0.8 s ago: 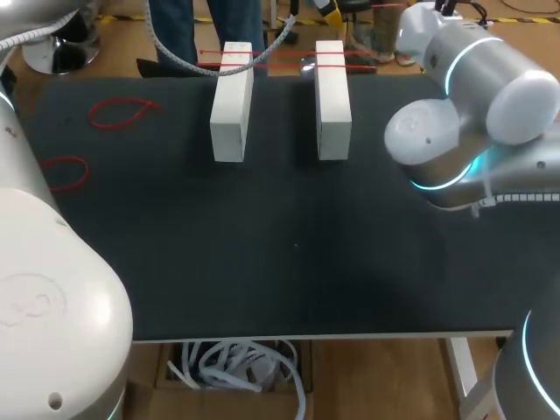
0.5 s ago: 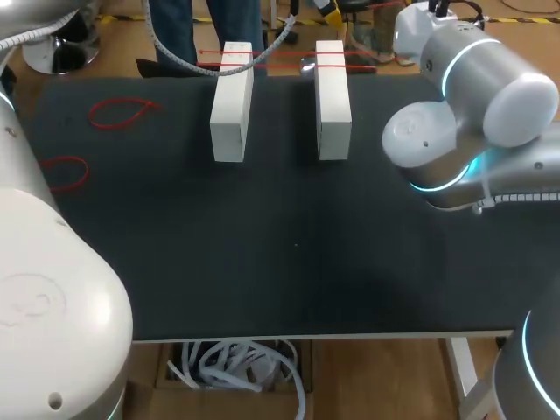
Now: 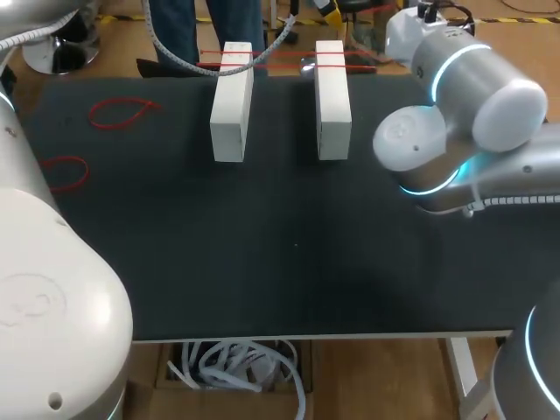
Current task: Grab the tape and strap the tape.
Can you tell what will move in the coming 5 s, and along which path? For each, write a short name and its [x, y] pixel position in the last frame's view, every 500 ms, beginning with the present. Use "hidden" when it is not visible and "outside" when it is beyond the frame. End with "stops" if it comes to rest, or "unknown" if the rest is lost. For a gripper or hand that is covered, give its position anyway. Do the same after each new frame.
red zip tie: [386, 31] [383, 33] [381, 35] [380, 36] [378, 37] stops
robot's right gripper: [403, 5] [398, 10] [392, 16] [389, 15] [384, 17] [379, 19] [374, 20] [372, 25] [368, 25] [367, 25] [364, 23]

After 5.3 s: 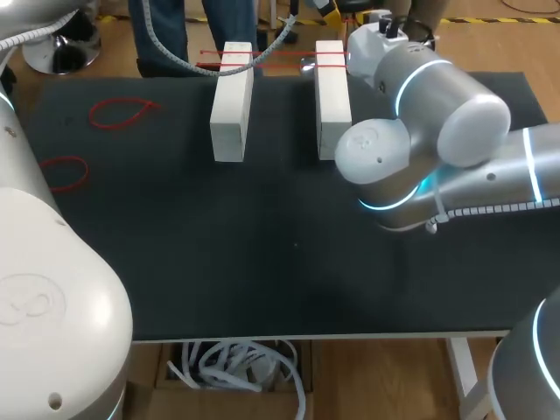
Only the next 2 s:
robot's right gripper: [362, 22] [360, 21] [361, 22] [375, 24] [439, 23]

